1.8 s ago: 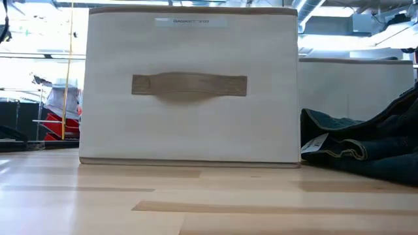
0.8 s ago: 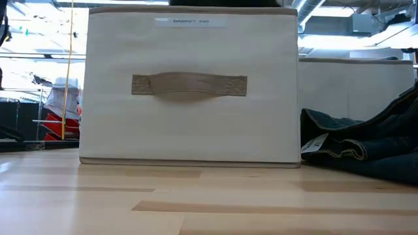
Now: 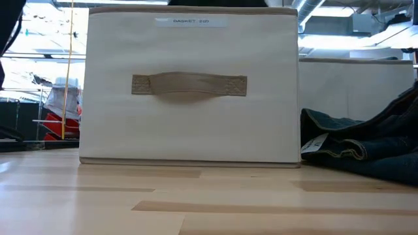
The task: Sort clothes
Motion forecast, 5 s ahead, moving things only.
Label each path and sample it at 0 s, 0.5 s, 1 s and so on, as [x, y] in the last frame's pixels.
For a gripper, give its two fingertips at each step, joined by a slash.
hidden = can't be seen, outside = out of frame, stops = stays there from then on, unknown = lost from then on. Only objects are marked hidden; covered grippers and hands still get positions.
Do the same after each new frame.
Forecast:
cream fabric basket: [191, 87] [178, 80] stops
dark blue jeans: [379, 140] [379, 141] [379, 142] [379, 142] [379, 143] [378, 144] [379, 140] [381, 128] [379, 83] [377, 39] [365, 13]
robot's left gripper: [223, 6]/[224, 5] [215, 44]/[216, 43] [212, 23]/[225, 9] outside outside outside outside outside stops

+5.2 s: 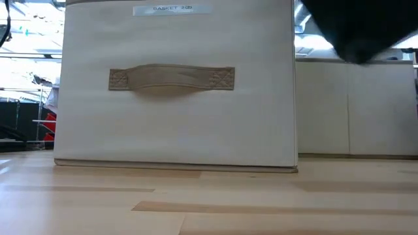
cream fabric basket: [179, 82] [174, 83] [168, 85] [162, 87] [155, 89] [152, 89] [151, 89] [151, 89] [151, 89] [158, 90] [159, 90]
dark blue jeans: [359, 7] [300, 1] [276, 1] [254, 1] [231, 1] [197, 1] [157, 1] [148, 2] [149, 3] [216, 16] [199, 29]
robot's right gripper: outside outside outside outside outside outside outside outside outside [218, 2]/[218, 2] [196, 30]/[197, 30]

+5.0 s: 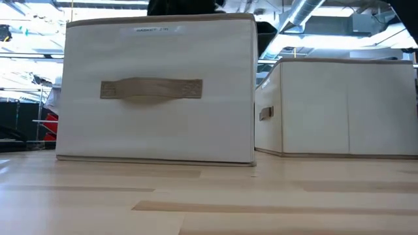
cream fabric basket: [159, 90] [158, 89] [158, 89] [158, 89] [156, 89] [151, 88] stops
dark blue jeans: [199, 29] [195, 42] [194, 50] [193, 57] hidden hidden hidden hidden hidden hidden hidden
robot's left gripper: outside outside outside outside outside outside outside outside outside outside [133, 10]/[133, 10]
robot's right gripper: [196, 30]/[197, 30] [187, 46]/[189, 48] outside [203, 59]/[203, 59] [194, 121]/[194, 121] [188, 49]/[188, 49] outside outside outside outside outside

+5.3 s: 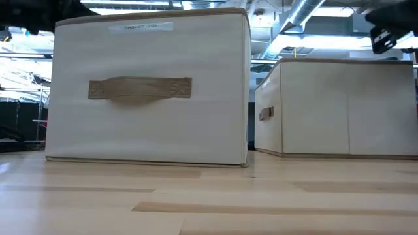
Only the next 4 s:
robot's left gripper: [134, 33]/[134, 33] [138, 43]/[138, 43] [140, 62]/[140, 62] [140, 67]/[140, 67] [140, 67]/[140, 67] [140, 67]/[140, 67] [139, 65]/[139, 65] stops
robot's right gripper: [369, 18]/[369, 18] [363, 35]/[363, 35] [357, 47]/[357, 47] [343, 55]/[343, 55] stops

